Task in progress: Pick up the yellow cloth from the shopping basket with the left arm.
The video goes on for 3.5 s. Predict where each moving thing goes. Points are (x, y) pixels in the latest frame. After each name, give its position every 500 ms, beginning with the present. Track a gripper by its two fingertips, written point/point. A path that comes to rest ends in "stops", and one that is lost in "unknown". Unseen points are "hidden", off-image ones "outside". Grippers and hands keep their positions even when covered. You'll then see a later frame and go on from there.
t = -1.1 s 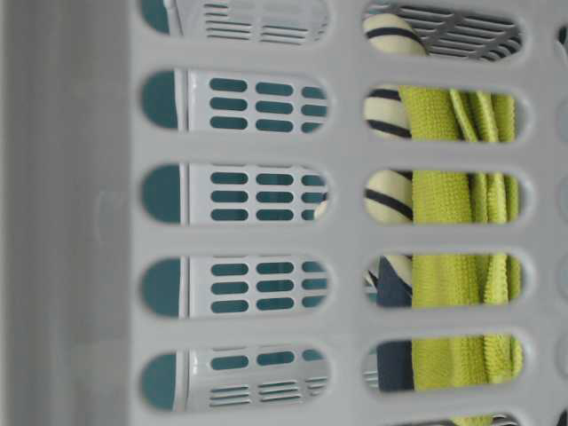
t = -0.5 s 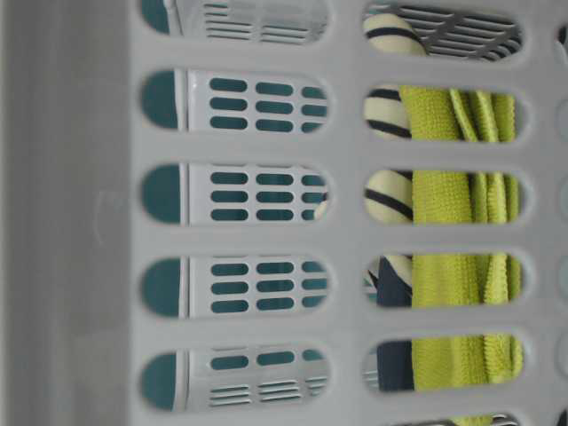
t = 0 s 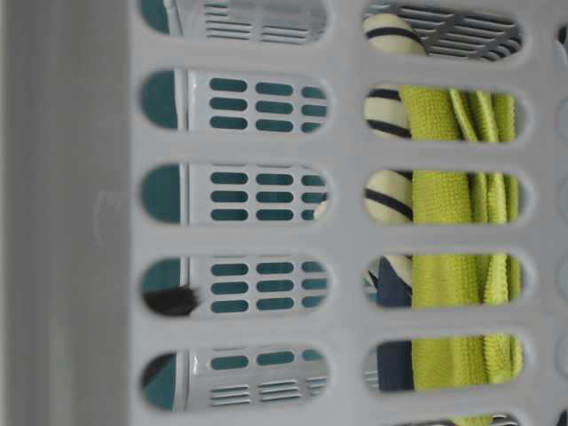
yellow cloth: (463, 245) (463, 245) (459, 241) (329, 238) (134, 236) (97, 236) (102, 235) (108, 235)
black robot gripper: (197, 300)/(158, 330) (446, 211)/(421, 248) (496, 211)/(481, 241) (350, 217)/(336, 243) (155, 221)/(143, 246) (119, 222)/(106, 247) (123, 222)/(110, 247) (128, 222)/(115, 247)

